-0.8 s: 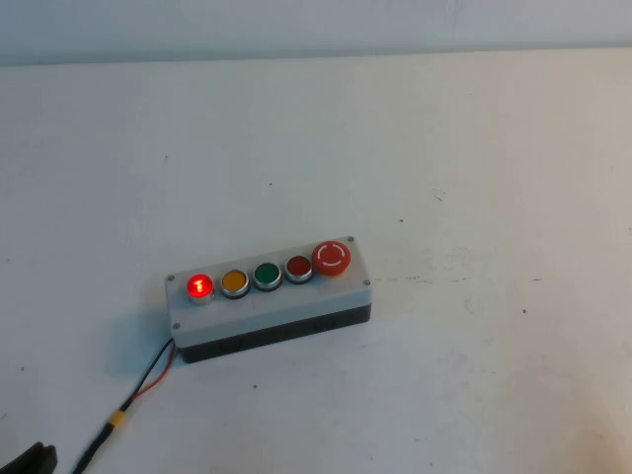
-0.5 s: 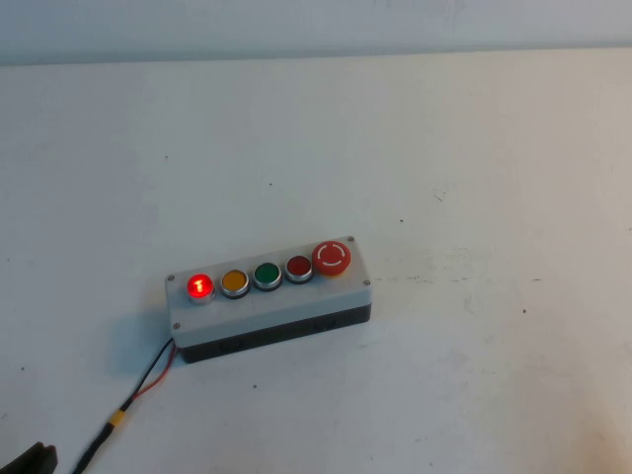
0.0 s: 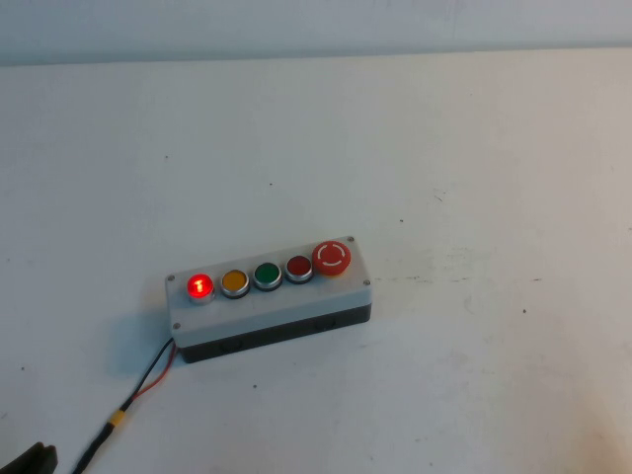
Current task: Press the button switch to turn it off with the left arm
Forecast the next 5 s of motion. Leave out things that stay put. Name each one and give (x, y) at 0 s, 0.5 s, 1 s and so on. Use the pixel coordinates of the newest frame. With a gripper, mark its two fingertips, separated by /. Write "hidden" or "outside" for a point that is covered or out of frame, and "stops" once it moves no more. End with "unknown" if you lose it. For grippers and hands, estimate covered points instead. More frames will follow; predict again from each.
robot's left gripper: (21, 470)/(21, 470) (22, 469)/(22, 469) outside (78, 328)/(78, 328) (139, 283)/(139, 283) (191, 262)/(191, 262) (201, 274)/(201, 274) (191, 245)/(191, 245) (196, 295)/(196, 295) (201, 292)/(201, 292) (204, 283)/(204, 283)

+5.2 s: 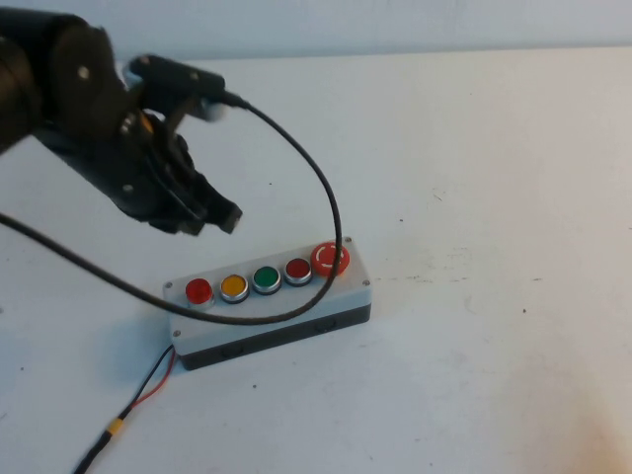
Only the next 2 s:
robot's left gripper: (197, 224)/(197, 224) (103, 180)/(103, 180) (63, 334)/(63, 334) outside outside

